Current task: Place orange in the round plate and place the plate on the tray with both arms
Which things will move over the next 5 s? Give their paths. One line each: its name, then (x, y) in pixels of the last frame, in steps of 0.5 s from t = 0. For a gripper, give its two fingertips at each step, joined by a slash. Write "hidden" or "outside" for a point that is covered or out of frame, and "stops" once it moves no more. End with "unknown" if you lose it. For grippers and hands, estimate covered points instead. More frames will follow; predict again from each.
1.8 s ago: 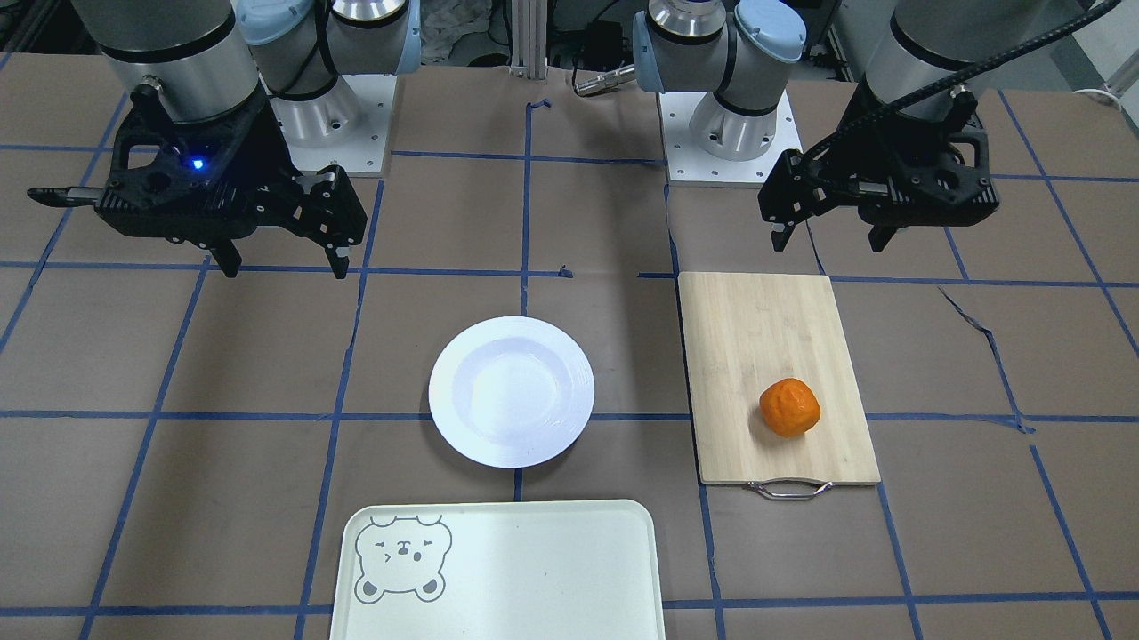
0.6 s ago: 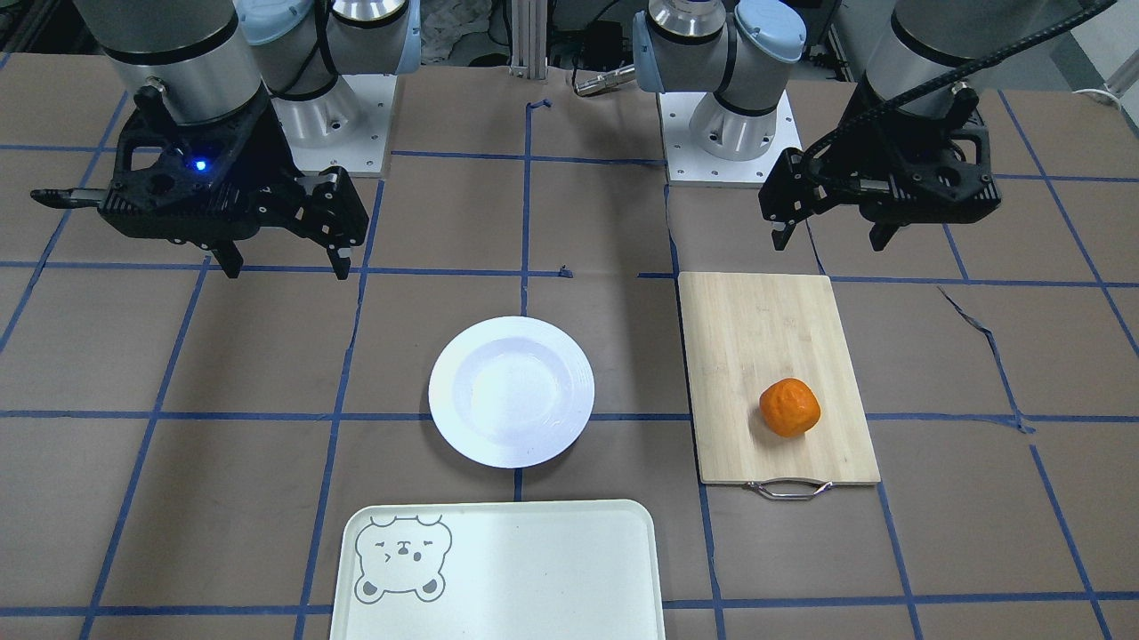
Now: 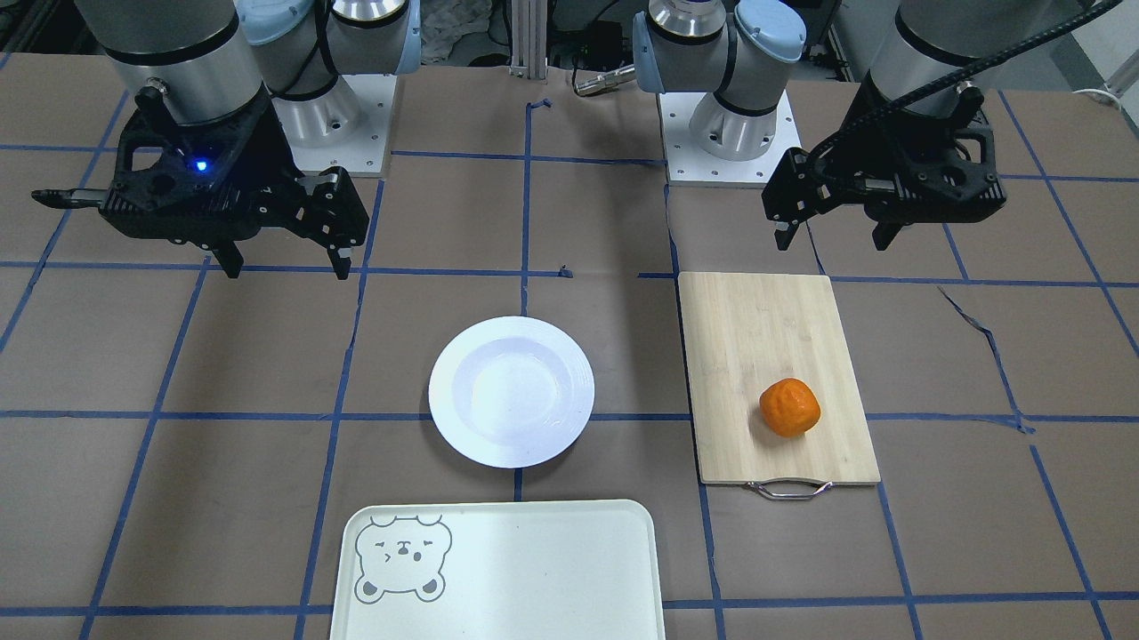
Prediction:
orange: (790, 407) (790, 407) (790, 407) (790, 407) (790, 407) (790, 407) (790, 407) (765, 413) (737, 419) (630, 398) (557, 385)
robot's left gripper: (872, 244)/(783, 244) (877, 243)/(788, 244) (899, 275)/(811, 279) (895, 325)/(821, 335) (873, 370)/(808, 387) (839, 389)/(782, 408) (818, 397)/(763, 416) (808, 403)/(765, 418) (791, 413)/(746, 431) (636, 394)/(590, 415) (559, 361)/(513, 379)

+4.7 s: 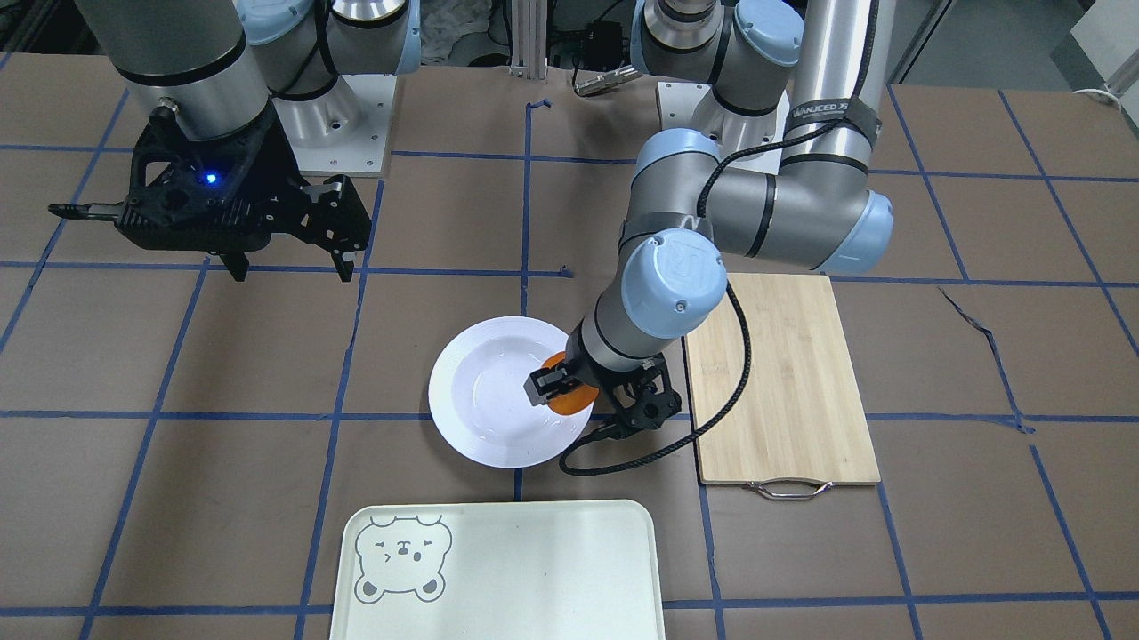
orange: (569, 384) (547, 386) (525, 388) (514, 389) (514, 389) (514, 389) (514, 389) (515, 389) (517, 388) (519, 386) (537, 391)
robot's left gripper: (591, 376)/(545, 396) (545, 357)/(499, 374) (556, 357)/(494, 377) (664, 393)/(591, 412) (780, 395)/(701, 416) (833, 347)/(755, 362) (820, 289)/(741, 295) stops
robot's right gripper: (345, 274)/(250, 274) (346, 275)/(251, 274) (346, 275)/(251, 275) (348, 276)/(253, 276) (391, 338)/(305, 341) (469, 401)/(404, 410) (473, 401)/(416, 413) (478, 390)/(425, 401) (488, 385)/(442, 394) (484, 385)/(454, 391) (476, 392)/(470, 392)

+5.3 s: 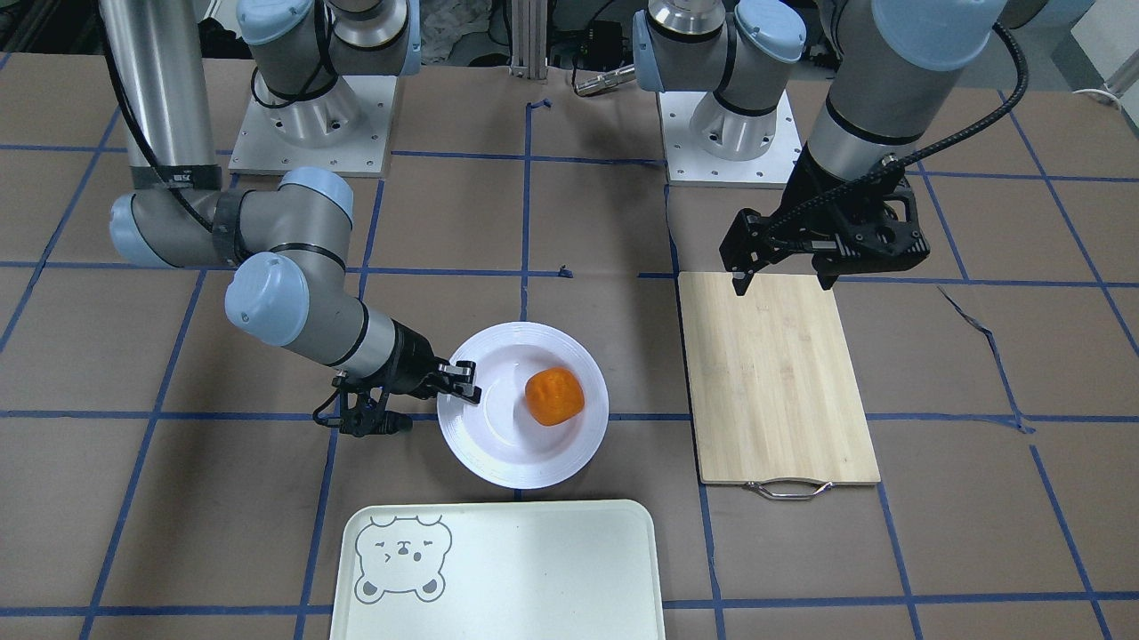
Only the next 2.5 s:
orange: (553, 396) (553, 490) (549, 565) (535, 593) (524, 592) (518, 597)
white round plate: (521, 405) (515, 493) (507, 562) (498, 588) stops
robot's right gripper: (479, 397)/(475, 398) (478, 446)/(474, 446) (454, 573)/(450, 573) (447, 589)/(435, 587) (411, 587)/(354, 574) (343, 426)/(256, 420)

